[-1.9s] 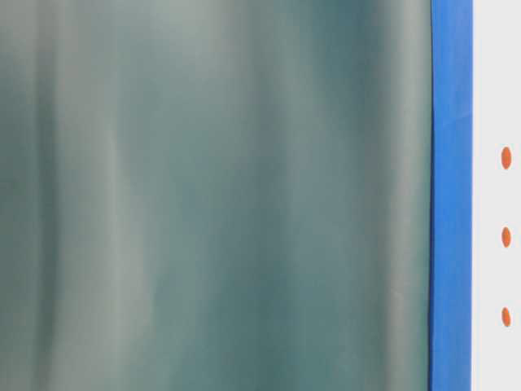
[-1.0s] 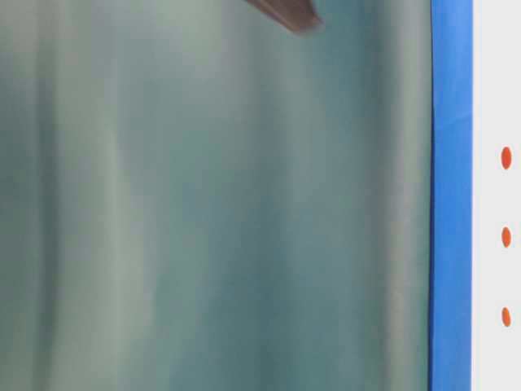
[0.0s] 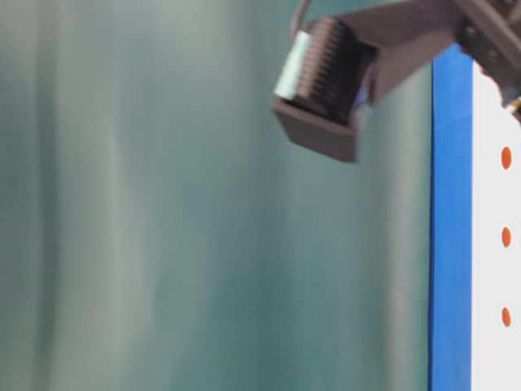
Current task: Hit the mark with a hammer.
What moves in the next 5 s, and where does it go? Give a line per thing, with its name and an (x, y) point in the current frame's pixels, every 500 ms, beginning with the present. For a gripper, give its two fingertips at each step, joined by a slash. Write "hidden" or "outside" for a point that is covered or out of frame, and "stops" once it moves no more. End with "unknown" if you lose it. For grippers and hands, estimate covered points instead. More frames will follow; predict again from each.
wooden mallet: hidden hidden hidden (497, 301) (390, 297) (352, 281) (334, 273) (274, 273) (222, 273) stops
robot's right gripper: outside outside outside outside (409, 215)/(408, 218) (366, 237)/(365, 234) (355, 233)/(353, 230) (294, 245)/(286, 245) (240, 257)/(228, 257) stops

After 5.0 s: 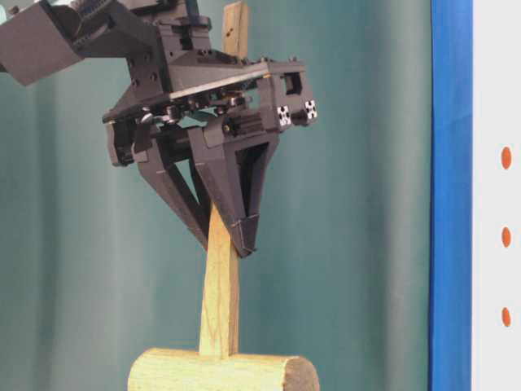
wooden mallet: (221, 271) (221, 271) (227, 271) (243, 272) (263, 274) (284, 276) (293, 276) (288, 277) (286, 279) (295, 277) (335, 269)
robot's left gripper: outside outside (183, 371)/outside (188, 375)/(149, 387) (191, 375)/(154, 387) (201, 377)/outside (198, 379)/outside (192, 383)/outside (188, 386)/outside (191, 383)/outside outside
robot's right gripper: (240, 256)/(228, 256) (239, 257)/(227, 256) (243, 256)/(230, 256) (253, 254)/(240, 254) (306, 244)/(231, 248) (288, 224)/(246, 225) (311, 227)/(276, 225) (344, 243)/(313, 238) (329, 241)/(326, 240) (332, 240)/(329, 240) (359, 227)/(356, 227)

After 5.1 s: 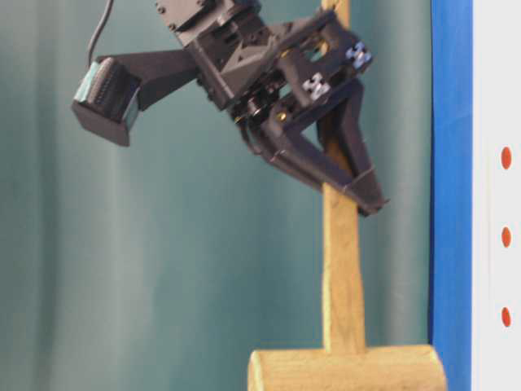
wooden mallet: (344, 267) (344, 248) (329, 242) (335, 237) (414, 233) (342, 180) (337, 162) (435, 155) (332, 115) (304, 86) (426, 89)
robot's right gripper: (373, 218)/(370, 218) (381, 180)/(378, 180) (362, 182)/(360, 182) (355, 183)/(353, 182) (485, 165)/(482, 164) (378, 125)/(377, 125) (355, 87)/(354, 87) (502, 74)/(498, 74) (384, 35)/(382, 36) (358, 2)/(357, 4) outside

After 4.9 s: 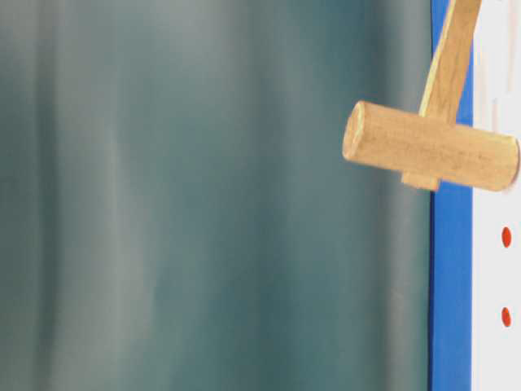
wooden mallet: (444, 85) (366, 102) (333, 148) (341, 256) (340, 270) (339, 273) (340, 273) (340, 273) (400, 285) (406, 299) (402, 308)
robot's left gripper: outside outside outside outside outside outside (267, 375)/outside (270, 379)/outside (276, 379)/outside outside outside/(298, 389)
robot's right gripper: outside (429, 20)/(426, 21) (380, 48)/(378, 49) (379, 197)/(377, 196) (377, 230)/(375, 229) (377, 230)/(375, 229) (376, 230)/(374, 229) (377, 230)/(376, 229) (380, 240)/(365, 225) (370, 244)/(352, 227) (367, 245)/(349, 228)

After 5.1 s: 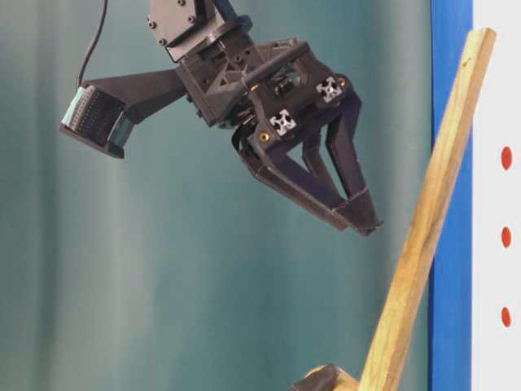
wooden mallet: (401, 310) (384, 310) (361, 303) (361, 303) (353, 299) (357, 278) (364, 252) (383, 253) (450, 266) (511, 261) hidden
robot's left gripper: outside/(298, 389) outside/(287, 389) outside/(269, 387) outside/(268, 387) outside/(243, 383) outside outside outside outside outside outside
robot's right gripper: (367, 245)/(349, 229) (425, 250)/(394, 232) (422, 244)/(417, 241) (422, 244)/(417, 242) (421, 243)/(416, 241) (401, 200)/(397, 199) (387, 140)/(384, 141) (396, 132)/(394, 133) (481, 96)/(477, 101) outside outside

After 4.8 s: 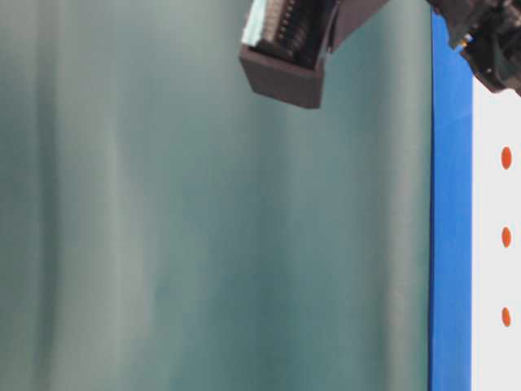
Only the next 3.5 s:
robot's right gripper: outside outside outside outside outside/(519, 138) (407, 171)/(384, 168) (352, 126)/(344, 130) outside

